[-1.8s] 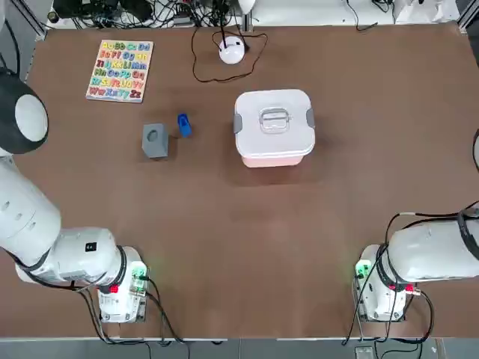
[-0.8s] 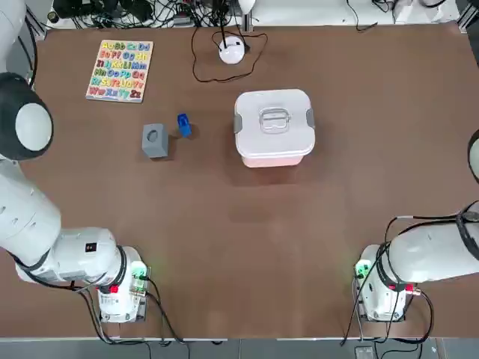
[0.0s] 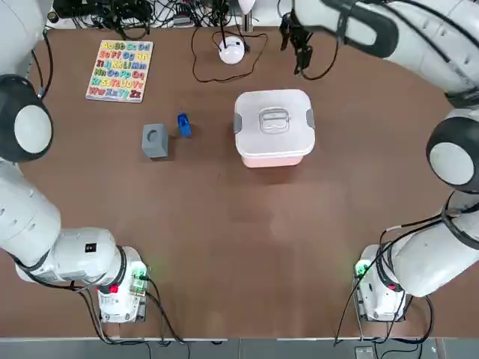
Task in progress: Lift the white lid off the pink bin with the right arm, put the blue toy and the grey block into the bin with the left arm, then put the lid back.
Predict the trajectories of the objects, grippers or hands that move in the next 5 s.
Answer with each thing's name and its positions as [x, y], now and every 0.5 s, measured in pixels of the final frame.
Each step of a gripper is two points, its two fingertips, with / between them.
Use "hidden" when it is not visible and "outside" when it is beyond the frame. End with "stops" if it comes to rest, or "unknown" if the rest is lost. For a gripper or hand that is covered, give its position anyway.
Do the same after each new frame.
white lid: [275, 122] [275, 122] [275, 122] [275, 122] [275, 122] [274, 120] [274, 118] [276, 113] [282, 104] [292, 91] [302, 83]
pink bin: [274, 131] [274, 131] [274, 131] [274, 131] [274, 131] [274, 129] [274, 126] [275, 121] stops
left gripper: [123, 39]/[147, 34] [127, 52]/[151, 46] [130, 64]/[154, 59] [133, 70]/[156, 64] [134, 72]/[157, 66] [134, 72]/[157, 66] [134, 72]/[157, 66] [134, 71]/[157, 64] [141, 73]/[164, 66] [154, 87]/[176, 80] [167, 114]/[188, 108]
right gripper: [282, 50]/[296, 73] [278, 71]/[291, 93] [273, 91]/[286, 112] [273, 101]/[283, 120] [274, 104]/[282, 120] [278, 112]/[280, 115] [278, 108]/[280, 111] [281, 103]/[282, 106] [287, 92]/[289, 95] [297, 77]/[299, 80] [308, 67]/[310, 70]

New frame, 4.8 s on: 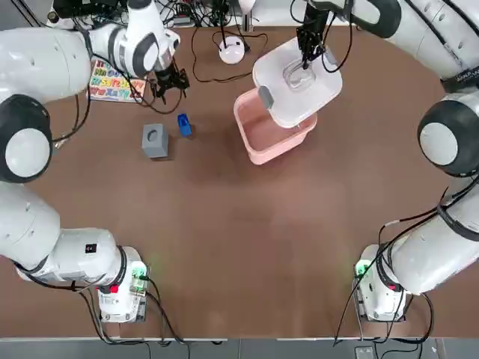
white lid: [298, 82] [308, 83] [312, 84] [315, 84] [321, 82] [330, 79] [341, 77] [346, 75] stops
blue toy: [184, 125] [184, 125] [184, 125] [184, 125] [185, 112] [204, 96] [231, 88] [249, 114] [260, 133] [264, 141] [264, 141]
left gripper: [164, 104]/[185, 97] [171, 129]/[192, 125] [172, 127]/[192, 123] [176, 127]/[189, 124] [179, 113]/[189, 111] [198, 95]/[208, 92] [225, 85]/[237, 81] [243, 108]/[256, 103] [238, 105]/[256, 99] [212, 90]/[233, 83] [177, 94]/[199, 88]
right gripper: [304, 67]/[306, 70] [314, 67]/[316, 70] [318, 68]/[320, 71] [321, 67]/[323, 70] [327, 65]/[330, 68] [337, 63]/[339, 66] [347, 60]/[349, 63] [352, 59]/[354, 62] stops

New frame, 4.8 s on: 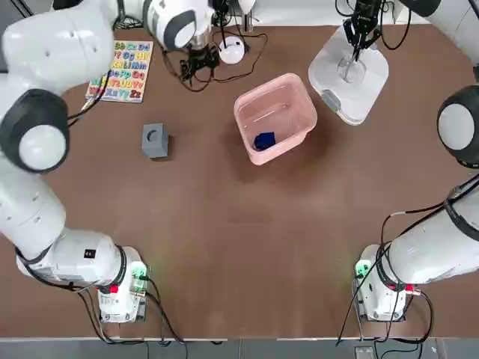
left gripper: [191, 85]/[213, 78] [156, 108]/[179, 104] [144, 126]/[166, 126] [145, 132]/[166, 130] [145, 137]/[165, 135] [141, 137]/[162, 135] [141, 137]/[161, 135] [139, 138]/[159, 136] [138, 138]/[158, 136] [134, 135]/[154, 132] [135, 134]/[156, 131]

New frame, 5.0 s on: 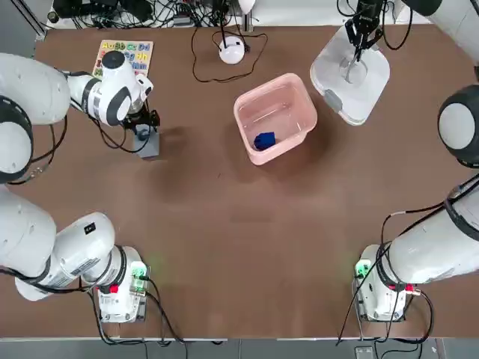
white lid: [350, 74] [350, 74] [350, 74] [350, 74] [350, 74] [350, 74] [349, 74] [348, 73] [347, 71] [331, 82] [312, 99]
grey block: [146, 140] [147, 139] [147, 138] [149, 129] [173, 104] [215, 92] [248, 97] [258, 105] [268, 114] [272, 117] [272, 117]
left gripper: [135, 134]/[156, 131] [140, 136]/[155, 132] [144, 135]/[153, 131] [146, 124]/[155, 119] [167, 96]/[176, 92] [209, 82]/[217, 79] [235, 81]/[245, 76] [227, 75]/[241, 66] [219, 68]/[238, 56] [182, 55]/[205, 44] [136, 47]/[163, 39]
right gripper: [356, 59]/[358, 62] [356, 59]/[358, 62] [356, 59]/[358, 62] [356, 59]/[358, 62] [356, 59]/[358, 62] [356, 59]/[358, 62] [356, 59]/[358, 62] [355, 57]/[357, 60] [354, 56]/[356, 59] [337, 66]/[339, 69] [317, 83]/[319, 86]

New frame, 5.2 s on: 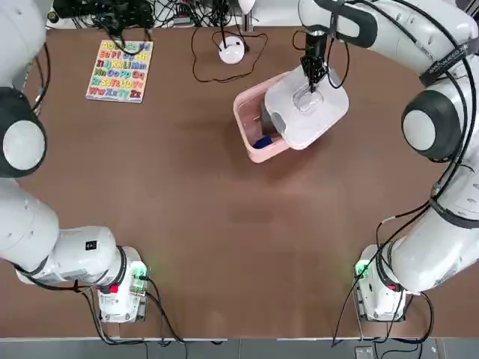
white lid: [306, 105] [302, 103] [286, 112] [279, 113] [277, 110] [275, 110] [274, 110] [274, 110] [275, 112] stops
left gripper: [121, 46]/[148, 39] [93, 40]/[120, 36] [92, 32]/[119, 30] [90, 29]/[117, 28] [93, 31]/[120, 30] stops
right gripper: [311, 90]/[313, 93] [306, 88]/[308, 91] [289, 99]/[291, 102] [282, 100]/[284, 103] stops

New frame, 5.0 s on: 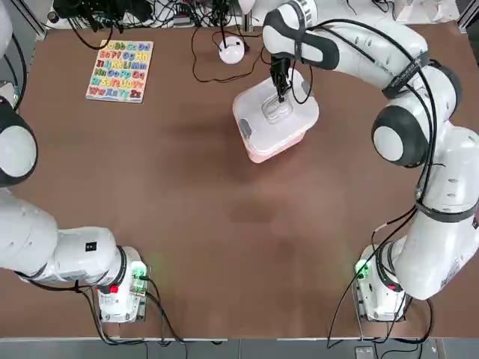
left gripper: [95, 32]/[122, 31] [95, 32]/[122, 31] [95, 32]/[122, 31] [95, 32]/[122, 31] [95, 32]/[122, 31] [95, 32]/[122, 31] [95, 32]/[122, 31] [95, 32]/[122, 31] [94, 30]/[121, 29] [76, 18]/[103, 16] outside
right gripper: [280, 99]/[282, 102] [279, 98]/[282, 101] [279, 98]/[281, 101] [279, 98]/[281, 101] [278, 97]/[280, 100] [277, 99]/[279, 102] [277, 100]/[279, 103] [276, 95]/[283, 104] [285, 77]/[299, 88] [311, 44]/[330, 49] [352, 25]/[373, 25]

